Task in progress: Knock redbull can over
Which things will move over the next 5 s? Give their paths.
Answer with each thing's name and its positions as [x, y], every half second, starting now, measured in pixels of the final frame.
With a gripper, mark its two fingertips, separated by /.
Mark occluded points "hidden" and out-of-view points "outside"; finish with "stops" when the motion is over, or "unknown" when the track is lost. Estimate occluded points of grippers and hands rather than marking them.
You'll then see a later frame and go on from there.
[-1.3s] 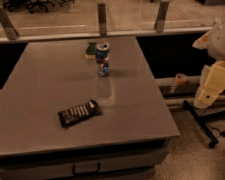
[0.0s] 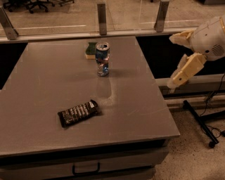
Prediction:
crushed blue and silver Red Bull can: [103, 59] [103, 59] [103, 59] [103, 59] [103, 59] [103, 59] [103, 59] [103, 59] [102, 59] [100, 54] [97, 43]
robot gripper with yellow fingers: [171, 85]/[171, 39] [148, 81]/[150, 39] [137, 78]/[141, 37] [134, 79]/[140, 39] [127, 80]/[136, 41] [118, 79]/[130, 43] [110, 77]/[122, 45] [101, 74]/[111, 47] [95, 68]/[104, 49] [91, 60]/[98, 47] [89, 51]/[93, 37]

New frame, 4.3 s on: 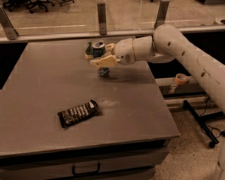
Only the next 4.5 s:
crushed blue and silver Red Bull can: [101, 58] [98, 47] [97, 48] [98, 55] [98, 63] [97, 69] [98, 75] [99, 78] stops
robot gripper with yellow fingers: [92, 63]/[99, 50] [90, 54]/[94, 40] [91, 56]/[94, 43] [94, 64]/[96, 52] [97, 72]/[98, 61] [96, 79]/[97, 67] [97, 86]/[94, 67] [100, 90]/[94, 66] [103, 88]/[101, 66] [112, 78]/[111, 45]

